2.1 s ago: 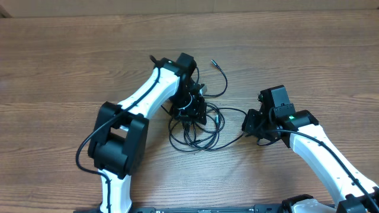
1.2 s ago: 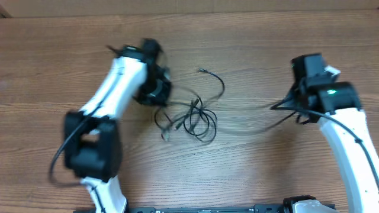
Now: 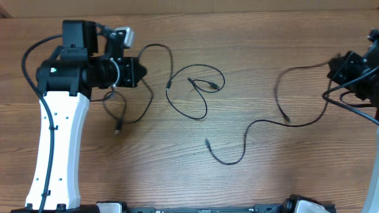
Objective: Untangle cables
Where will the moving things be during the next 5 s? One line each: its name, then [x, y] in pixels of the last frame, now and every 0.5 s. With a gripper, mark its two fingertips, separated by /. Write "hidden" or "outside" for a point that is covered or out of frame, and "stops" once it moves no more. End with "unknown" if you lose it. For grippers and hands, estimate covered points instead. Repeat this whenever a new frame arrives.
black cable: [137, 89] [176, 74] [183, 107] [184, 125] [184, 127] [184, 128] [184, 128] [184, 128] [182, 128] [179, 125] [125, 94]
long black cable with silver plug: [274, 115] [260, 120] stops
robot's left gripper: [147, 70]/[147, 70] [169, 63]/[169, 63] [171, 73]/[171, 73] [150, 83]/[164, 85] [152, 102]/[166, 101] [133, 116]/[150, 112] [125, 118]/[142, 110] [134, 119]/[140, 116] [135, 121]/[139, 118] [134, 120]/[134, 120] [60, 64]/[60, 64]
robot's right gripper: [330, 64]/[330, 64] [282, 78]/[292, 81] [271, 82]/[287, 86] [273, 85]/[291, 89] [274, 86]/[293, 90] stops

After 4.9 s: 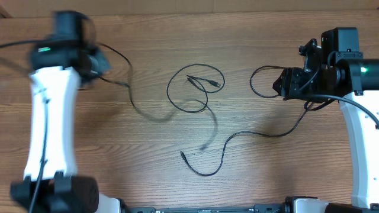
black cable: [151, 98] [54, 86] [52, 87] [56, 92] [60, 97] stops
robot's left gripper: [93, 70]/[93, 70] outside outside [3, 82]/[13, 69] [83, 85]/[99, 83] [128, 107]/[144, 108] [138, 144]/[157, 147] [141, 93]/[166, 91] [168, 74]/[191, 74] [183, 74]/[207, 74] [194, 90]/[208, 90]
robot's right gripper: [276, 87]/[295, 91] [276, 87]/[295, 91] [276, 88]/[295, 91] [276, 88]/[295, 92] [275, 90]/[298, 95] [305, 96]/[336, 113] stops

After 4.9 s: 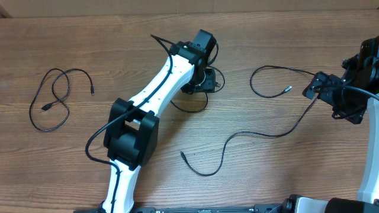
thin black cable: [196, 88] [194, 88] [181, 77] [92, 92] [69, 95] [59, 102] [50, 104] [61, 89] [82, 97] [86, 102] [86, 102]
robot's left gripper: [195, 90]/[210, 90] [198, 88]/[198, 88] [142, 47]/[142, 47] outside outside outside outside [22, 48]/[22, 48] [32, 61]/[47, 50] [60, 52]/[75, 44] [155, 66]/[175, 71]
robot's right gripper: [305, 95]/[336, 111] [305, 95]/[336, 111] [305, 95]/[336, 112] [305, 95]/[336, 112] [305, 95]/[336, 111] [305, 95]/[336, 111] [305, 95]/[336, 112] [305, 96]/[336, 113] [305, 97]/[336, 114] [305, 97]/[336, 114] [313, 104]/[345, 124]

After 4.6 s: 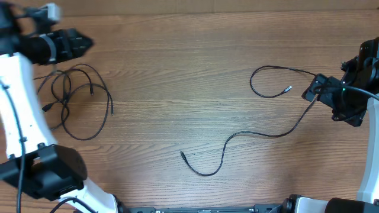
long black cable with silver plug: [259, 118] [259, 118] [259, 118] [259, 118] [259, 118] [258, 116] [227, 99] [98, 62] [27, 101] [21, 89] [45, 98]
robot's left gripper: [79, 47]/[94, 42] [169, 69]/[190, 76] [248, 79]/[265, 99] [241, 113]/[254, 131] [247, 118]/[258, 137] [249, 135]/[249, 137] [217, 83]/[217, 84] [60, 76]/[60, 76] outside outside outside/[11, 62]
robot's right gripper: [305, 98]/[336, 114] [319, 105]/[350, 128] [358, 114]/outside stops

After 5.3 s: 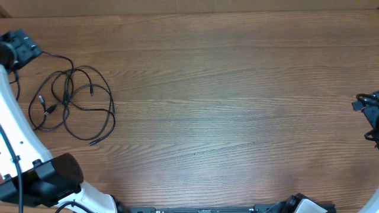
robot's left gripper: [12, 66]/[38, 48] [82, 63]/[117, 58] [84, 80]/[118, 71] [93, 132]/[127, 125] [83, 141]/[120, 134] [71, 151]/[111, 144] [76, 166]/[115, 158] stops
robot's right gripper: [358, 111]/outside [309, 89]/[337, 109] [250, 89]/[279, 95] [256, 117]/[286, 124] [260, 123]/[290, 128] [279, 128]/[312, 131] [278, 129]/[312, 133] [282, 124]/[316, 127] [277, 116]/[309, 113] [272, 116]/[303, 110] [261, 123]/[291, 117]

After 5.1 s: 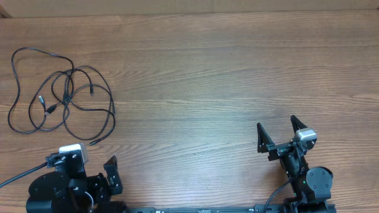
robot's left gripper: [76, 166]/[115, 158] [76, 166]/[115, 158] [76, 166]/[115, 158] [76, 166]/[115, 158] [76, 162]/[115, 154] [93, 132]/[126, 129] [91, 118]/[125, 117] [102, 125]/[133, 124] stops

